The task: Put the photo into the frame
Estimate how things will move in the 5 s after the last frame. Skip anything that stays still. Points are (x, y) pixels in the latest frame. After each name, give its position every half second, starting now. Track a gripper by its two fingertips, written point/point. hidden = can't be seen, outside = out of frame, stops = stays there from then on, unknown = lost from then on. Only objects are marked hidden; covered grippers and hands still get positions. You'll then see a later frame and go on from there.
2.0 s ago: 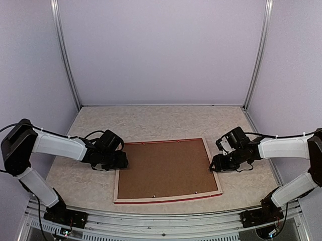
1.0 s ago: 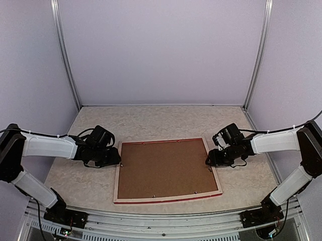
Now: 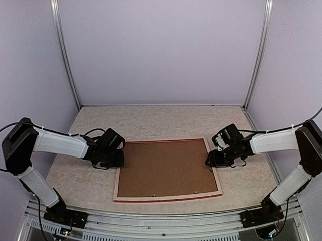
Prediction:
robot's left gripper: (118, 163)/(122, 162) (120, 161)/(122, 161) (117, 162)/(124, 161) (119, 162)/(125, 162) (119, 162)/(123, 161) (117, 162)/(125, 161) (117, 160)/(129, 157) stops
robot's right gripper: (206, 163)/(215, 163) (206, 163)/(215, 163) (206, 163)/(215, 163) (206, 163)/(215, 163) (206, 163)/(215, 163) (206, 162)/(216, 162) (208, 166)/(219, 166) (210, 172)/(220, 172) (209, 171)/(216, 171) stops

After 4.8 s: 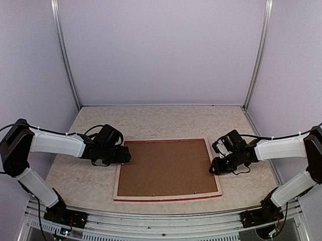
robot's left gripper: (117, 159)/(130, 157) (117, 159)/(130, 157) (117, 159)/(130, 157) (117, 159)/(130, 157) (117, 159)/(130, 157) (117, 159)/(130, 158) (117, 159)/(130, 158) (117, 160)/(130, 159) (116, 164)/(131, 163) (114, 164)/(131, 163) (121, 157)/(139, 159)
robot's right gripper: (210, 171)/(215, 170) (210, 170)/(217, 169) (212, 170)/(218, 170) (212, 170)/(218, 170) (216, 168)/(222, 167) (214, 167)/(222, 166) (214, 169)/(220, 168) (215, 168)/(219, 168) (211, 168)/(220, 168) (212, 167)/(219, 167) (208, 159)/(212, 158)

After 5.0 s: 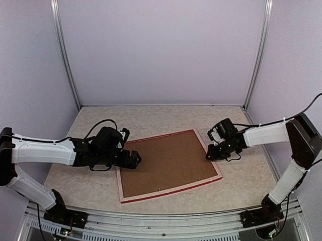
red picture frame with photo: (164, 162) (162, 158) (158, 157) (156, 158) (154, 158) (154, 156) (154, 155) (154, 153) (152, 150) (160, 133) (166, 121)
robot's left gripper: (123, 157)/(141, 160) (164, 172)/(177, 185) (172, 180)/(175, 184) (174, 182)/(175, 184) (174, 174)/(176, 176) (172, 177)/(173, 179) (167, 163)/(182, 181) (168, 163)/(176, 174) (166, 162)/(168, 167) (172, 123)/(176, 127) (161, 89)/(165, 88)
robot's right gripper: (207, 157)/(211, 157) (200, 142)/(210, 141) (208, 152)/(218, 151) (208, 155)/(220, 155) (203, 153)/(213, 156) (204, 152)/(207, 155) (205, 149)/(207, 152) (205, 146)/(207, 148) (203, 134)/(211, 143) (220, 112)/(228, 121) (224, 110)/(231, 119)

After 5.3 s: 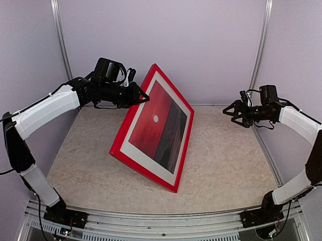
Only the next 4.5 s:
red picture frame with photo: (159, 129) (161, 137) (161, 144) (160, 148) (158, 155) (159, 159) (159, 163) stops
robot's left gripper: (146, 101)/(149, 99) (143, 115)/(145, 113) (144, 120)/(147, 116) (140, 125)/(148, 117) (129, 144)/(141, 137) (124, 150)/(138, 147) (110, 134)/(127, 131) (82, 112)/(101, 107) (79, 117)/(97, 112) (78, 114)/(96, 109)
robot's right gripper: (224, 111)/(232, 120) (221, 123)/(229, 131) (202, 141)/(211, 148) (197, 145)/(206, 152) (197, 146)/(207, 152) (200, 147)/(211, 152) (210, 137)/(224, 138) (220, 121)/(237, 119) (226, 122)/(244, 120) (228, 118)/(245, 116)

